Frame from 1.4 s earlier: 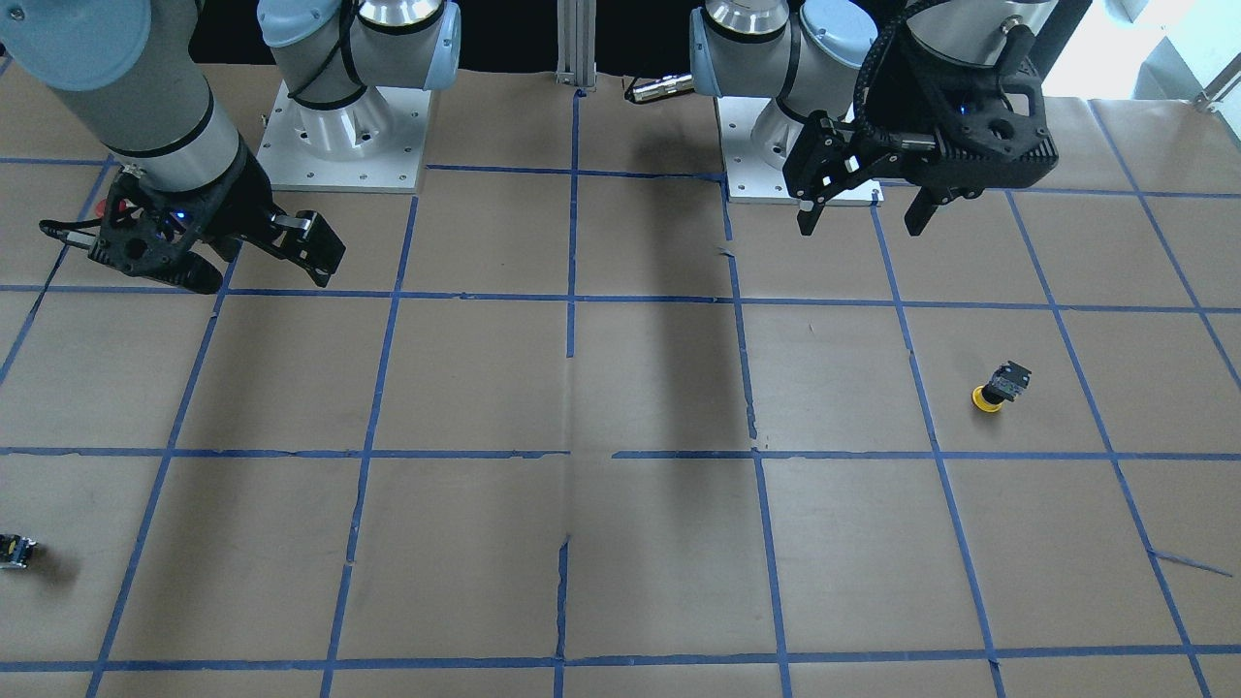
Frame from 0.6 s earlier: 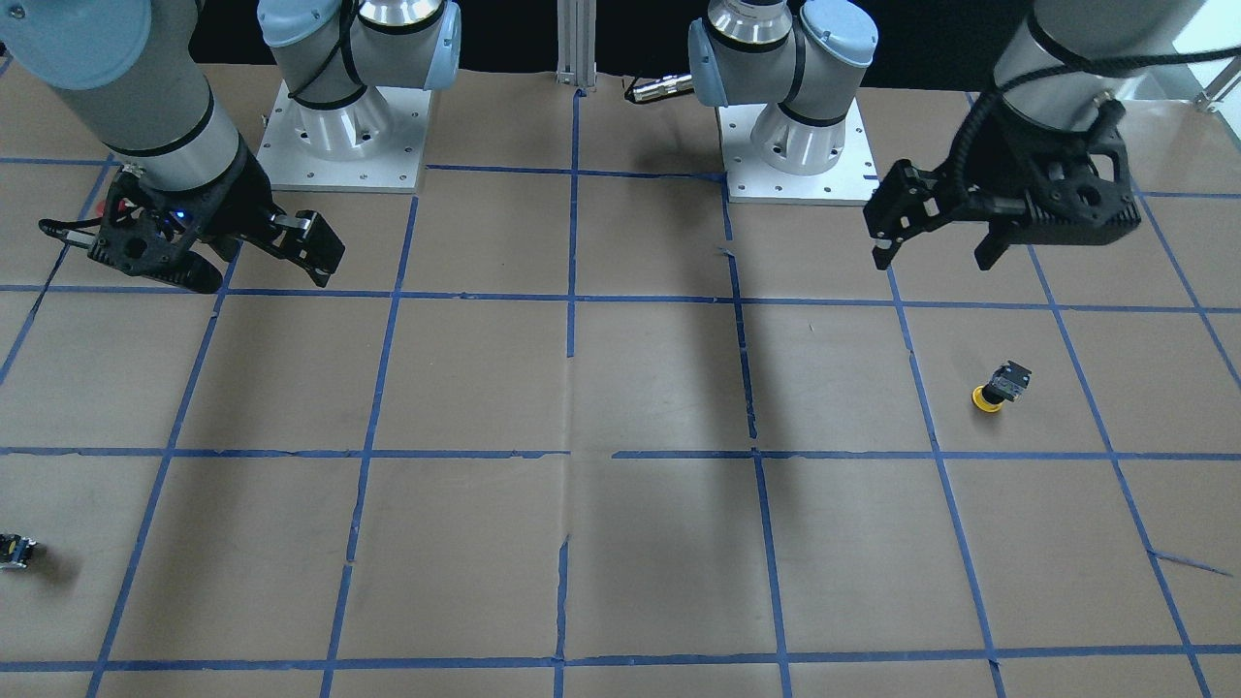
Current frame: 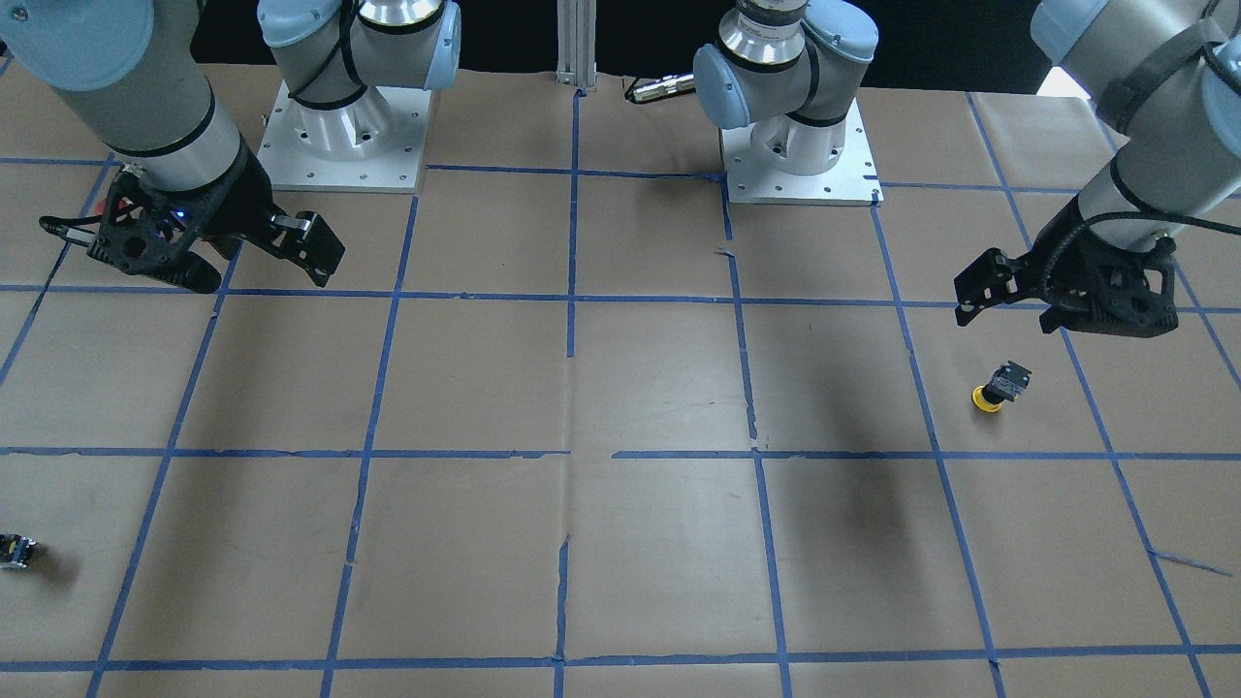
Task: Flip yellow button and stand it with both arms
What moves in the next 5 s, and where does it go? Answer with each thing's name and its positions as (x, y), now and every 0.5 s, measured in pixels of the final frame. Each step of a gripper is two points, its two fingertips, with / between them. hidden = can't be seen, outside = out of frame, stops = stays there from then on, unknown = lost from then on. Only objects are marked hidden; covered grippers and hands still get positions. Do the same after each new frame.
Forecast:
yellow push button: (1001, 388) (1001, 388) (1001, 388) (1001, 388) (1002, 388) (923, 365) (811, 333) (664, 255) (546, 178) (535, 151) (527, 131)
robot's left gripper: (1038, 326)/(960, 320) (1049, 368)/(977, 352) (1056, 396)/(989, 369) (1033, 395)/(973, 368) (1015, 392)/(986, 379) (1002, 387)/(974, 374) (854, 346)/(834, 330) (633, 260)/(614, 235) (547, 173)/(534, 139) (534, 138)/(525, 100) (534, 141)/(525, 103)
robot's right gripper: (322, 277)/(240, 252) (323, 277)/(240, 252) (322, 277)/(239, 252) (323, 277)/(240, 252) (322, 280)/(239, 256) (323, 295)/(240, 271) (320, 296)/(233, 275) (370, 239)/(287, 224) (418, 226)/(356, 209) (428, 200)/(395, 173) (457, 164)/(449, 125)

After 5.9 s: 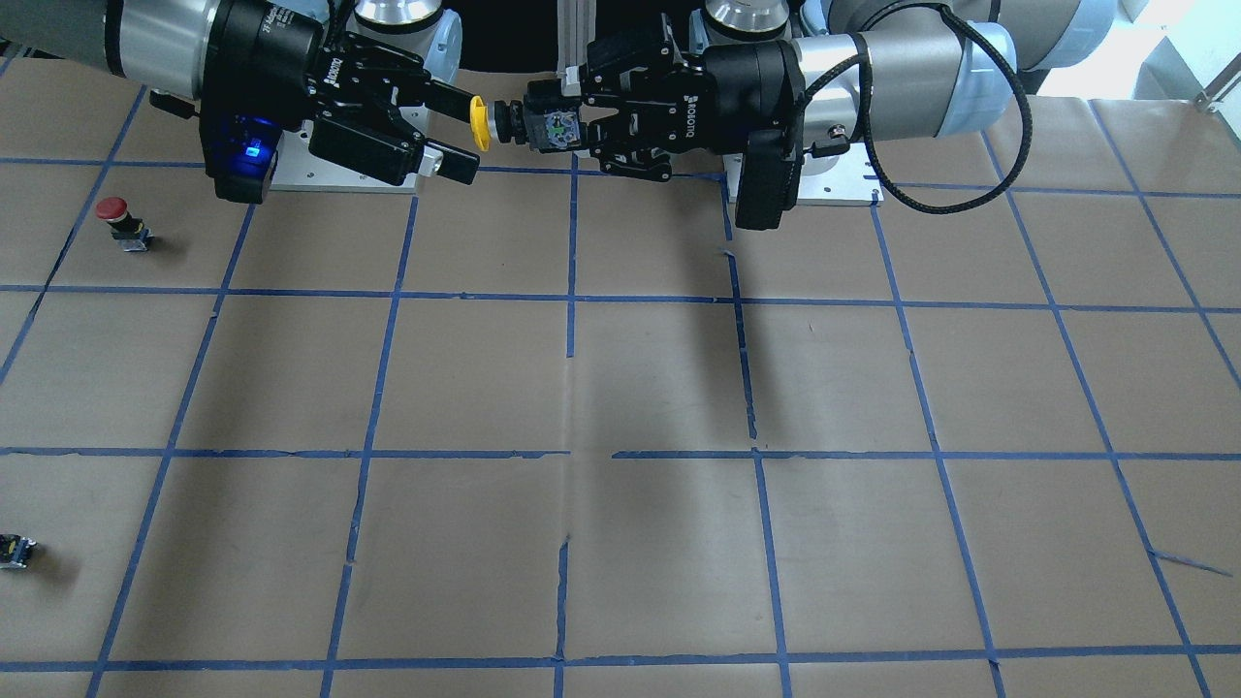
yellow push button: (527, 126) (527, 123) (526, 119) (524, 117) (522, 116) (461, 158) (399, 200) (269, 265) (158, 332) (113, 353) (90, 356)
robot's left gripper: (534, 137)/(525, 99) (534, 132)/(524, 94) (534, 130)/(524, 92) (535, 133)/(525, 94) (559, 156)/(538, 73) (636, 232)/(604, 170) (742, 315)/(688, 293) (836, 315)/(767, 320) (890, 262)/(800, 271) (911, 239)/(815, 240) (906, 219)/(809, 216)
robot's right gripper: (476, 169)/(476, 113) (485, 154)/(486, 96) (493, 144)/(494, 98) (499, 135)/(499, 109) (495, 139)/(495, 113) (453, 178)/(447, 157) (388, 208)/(366, 202) (264, 263)/(232, 268) (172, 332)/(137, 350) (85, 377)/(55, 402) (58, 366)/(34, 392)

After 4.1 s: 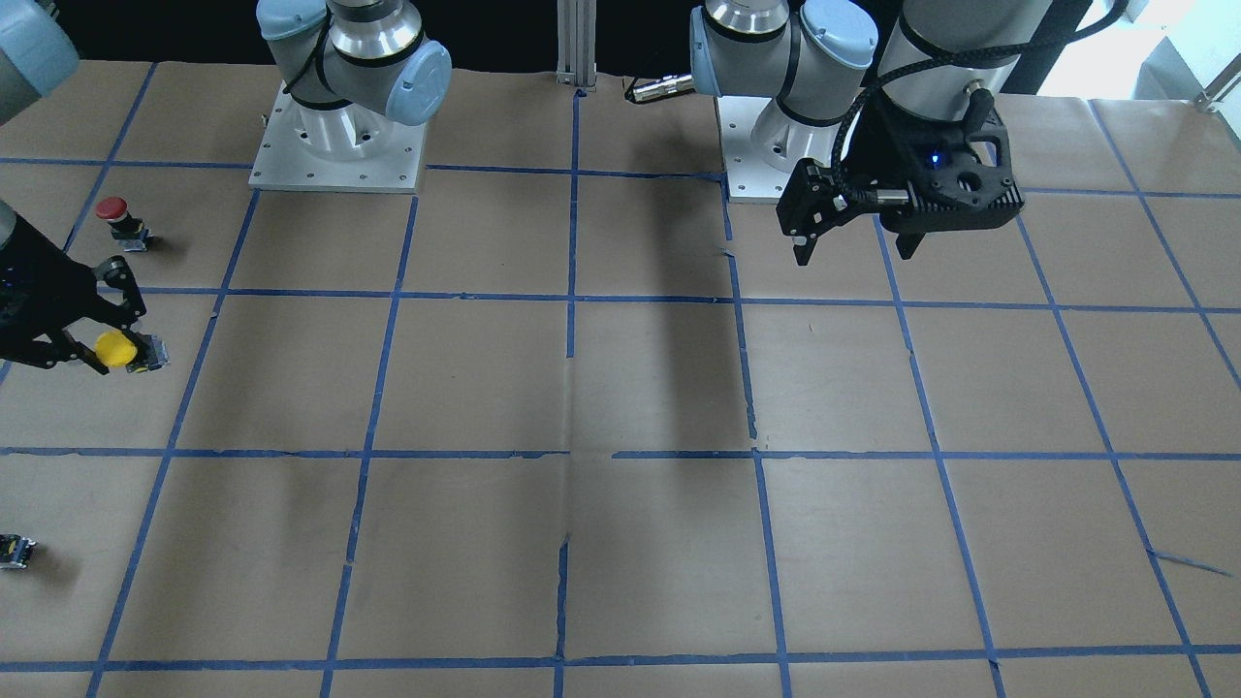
yellow push button: (130, 351) (107, 354) (84, 356) (68, 357) (93, 349) stops
robot's left gripper: (897, 253)/(804, 259) (912, 235)/(816, 235) (901, 216)/(805, 212) (908, 211)/(811, 207) (905, 219)/(809, 216) (903, 226)/(808, 223) (904, 229)/(809, 227) (906, 229)/(812, 227) (914, 230)/(818, 229) stops
robot's right gripper: (144, 345)/(109, 365) (71, 380)/(42, 406) (61, 356)/(38, 382) (73, 341)/(53, 367) (96, 333)/(79, 360) (96, 333)/(79, 360) (99, 326)/(75, 362) (101, 297)/(65, 355) (92, 273)/(39, 332) (143, 263)/(67, 308) (240, 262)/(155, 276)

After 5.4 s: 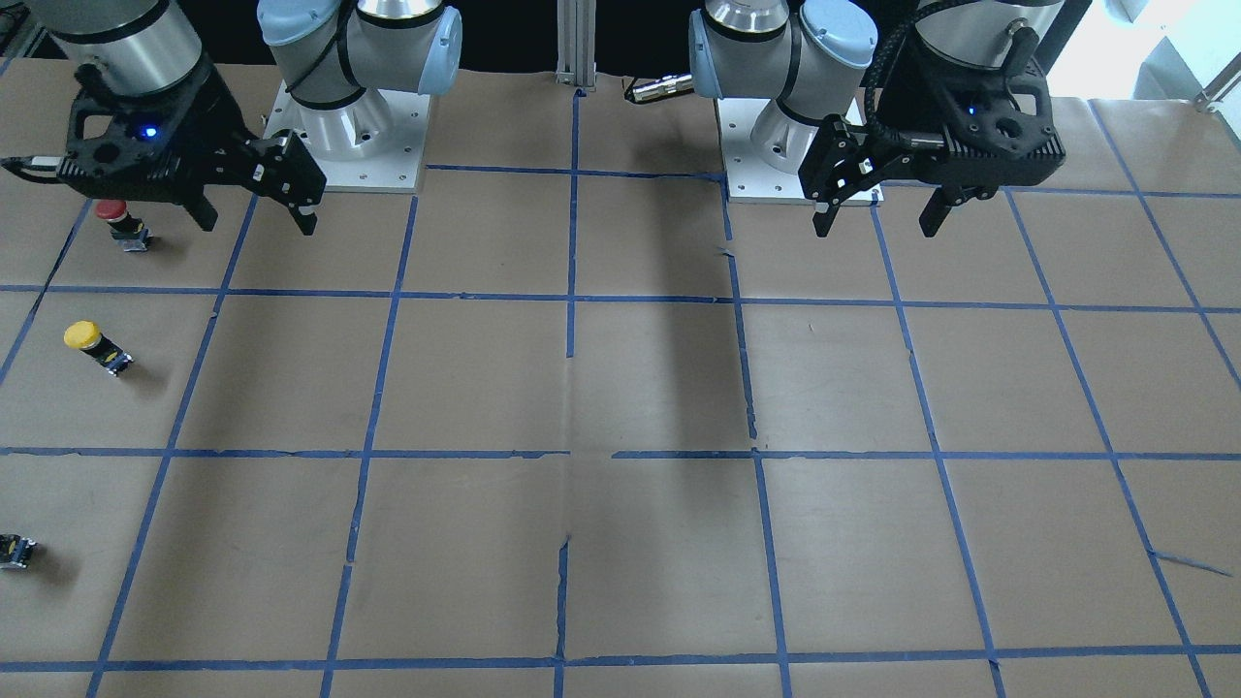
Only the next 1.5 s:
robot's right gripper: (310, 228)/(220, 224) (374, 176)/(284, 165) (367, 166)/(278, 154) (341, 172)/(251, 160)

